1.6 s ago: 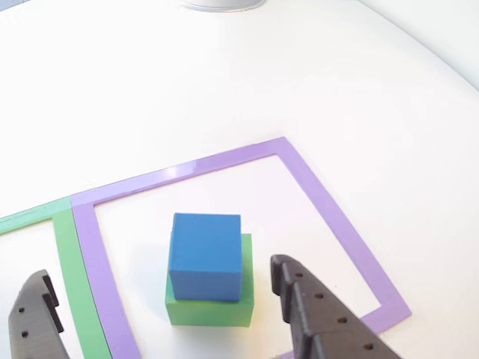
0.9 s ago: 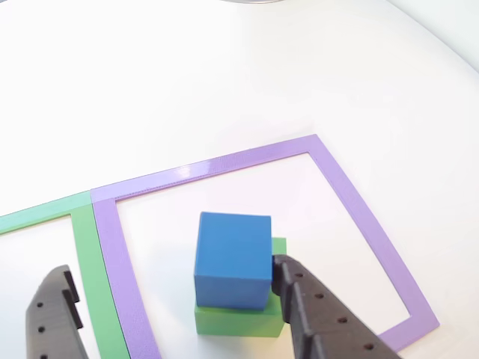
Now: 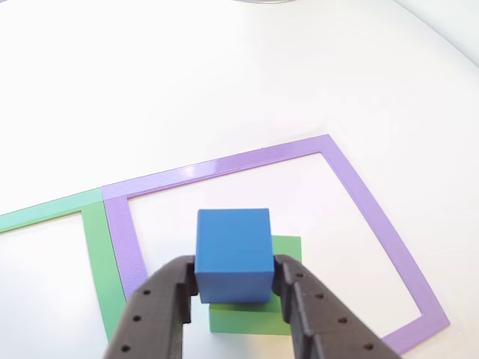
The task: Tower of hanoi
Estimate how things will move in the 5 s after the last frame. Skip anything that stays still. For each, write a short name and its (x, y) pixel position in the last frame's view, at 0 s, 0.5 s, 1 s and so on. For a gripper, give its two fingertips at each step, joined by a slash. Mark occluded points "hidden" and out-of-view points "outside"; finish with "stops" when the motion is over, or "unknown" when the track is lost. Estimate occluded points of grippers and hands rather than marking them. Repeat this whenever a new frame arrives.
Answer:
small blue cube: (234, 256) (234, 256) (234, 256) (234, 256) (234, 256) (234, 256) (234, 256) (224, 264) (200, 304) (154, 298) (123, 178)
green cube: (255, 284) (283, 219) (311, 154) (338, 89) (418, 188) (451, 277) (473, 283) (477, 276) (446, 301) (356, 281) (274, 152)
black robot gripper: (192, 259)/(276, 258) (192, 259)/(276, 258) (192, 259)/(276, 258) (192, 259)/(276, 258) (192, 259)/(276, 258) (192, 259)/(276, 258) (192, 259)/(276, 258) (141, 260)/(275, 258) (135, 260)/(275, 258) (196, 260)/(275, 258) (233, 261)/(275, 258)

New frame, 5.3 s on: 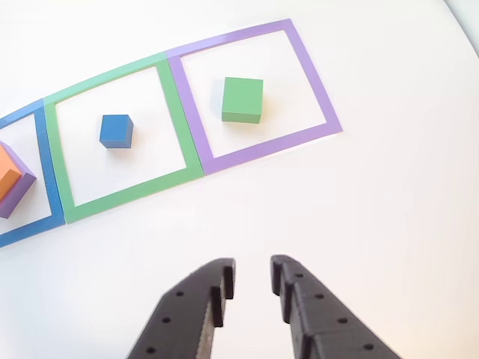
small blue cube: (117, 131) (68, 194) (0, 271) hidden hidden hidden hidden (0, 355) (55, 274) (143, 183) (229, 120)
green cube: (242, 100) (219, 147) (192, 209) (164, 257) (176, 263) (188, 268) (201, 267) (215, 264) (220, 263) stops
black robot gripper: (233, 261)/(275, 258) (121, 260)/(275, 258) (59, 269)/(275, 258) (57, 269)/(275, 258) (59, 269)/(275, 258) (61, 269)/(275, 258) (98, 265)/(275, 258) (143, 261)/(277, 258) (162, 259)/(277, 258) stops

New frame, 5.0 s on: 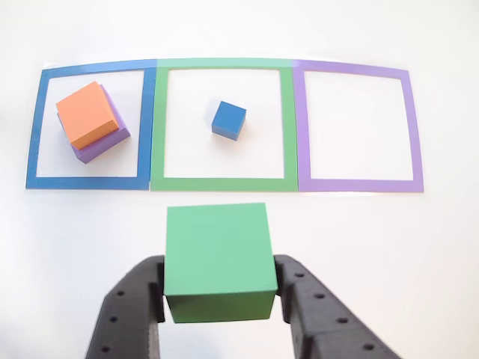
small blue cube: (229, 120) (292, 141) (350, 168) (413, 318) (427, 352) (440, 358) (451, 358) (455, 358) hidden hidden hidden
green cube: (220, 263) (220, 263) (220, 263) (220, 263) (220, 263) (220, 263) (220, 263) (220, 263) (211, 283) (190, 302) (133, 225)
black robot gripper: (162, 259)/(277, 258) (162, 259)/(277, 258) (162, 259)/(277, 258) (162, 259)/(277, 258) (162, 258)/(277, 257) (162, 258)/(277, 257) (162, 258)/(277, 257) (162, 258)/(277, 257) (131, 260)/(275, 258) (140, 261)/(275, 258) (212, 260)/(275, 258)

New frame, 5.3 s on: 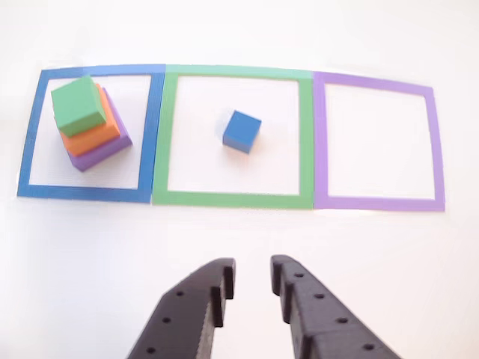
small blue cube: (242, 132) (193, 141) (160, 164) (167, 280) (157, 283) (165, 278) (173, 273) (191, 262) (212, 254) (220, 261) (225, 271)
green cube: (79, 106) (57, 133) (0, 166) hidden hidden hidden hidden hidden hidden hidden hidden
black robot gripper: (233, 261)/(275, 258) (233, 261)/(275, 258) (85, 266)/(275, 258) (55, 270)/(275, 258) (55, 270)/(275, 258) (55, 270)/(275, 258) (55, 270)/(275, 258) (55, 270)/(275, 258) (78, 265)/(275, 258) (113, 261)/(275, 258) (150, 258)/(275, 258)

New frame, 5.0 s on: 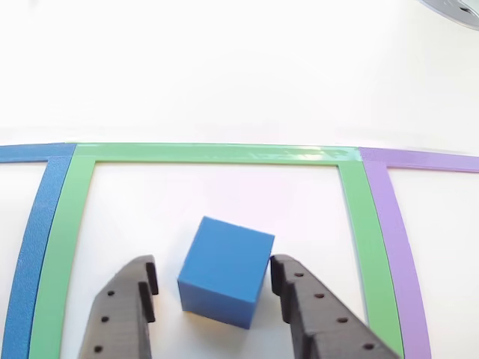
small blue cube: (225, 271) (235, 288) (236, 283) stops
green cube: hidden hidden hidden (0, 232) (66, 153) (157, 93) (206, 86) (222, 202) (222, 238) (222, 274) (222, 310)
black robot gripper: (150, 258)/(275, 258) (192, 259)/(276, 258) stops

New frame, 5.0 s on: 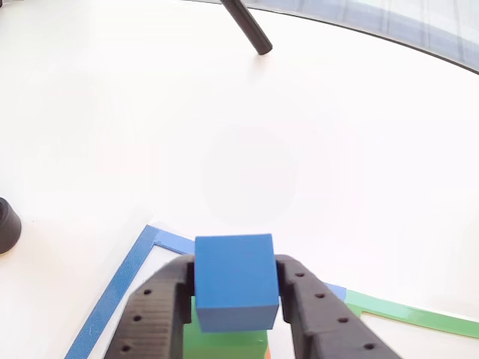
small blue cube: (236, 283) (235, 289) (232, 319) (217, 346) (206, 297) (202, 278) (196, 317) (178, 348) (106, 348) (35, 347) (4, 357)
green cube: (222, 310) (221, 316) (220, 335) (209, 353) (202, 309) (205, 288) (209, 322) (200, 348) (132, 344) (64, 340) (25, 355)
black robot gripper: (192, 257)/(277, 257) (144, 259)/(276, 258) (118, 260)/(275, 258) (178, 260)/(275, 258) (231, 261)/(275, 258) (236, 261)/(275, 258) stops

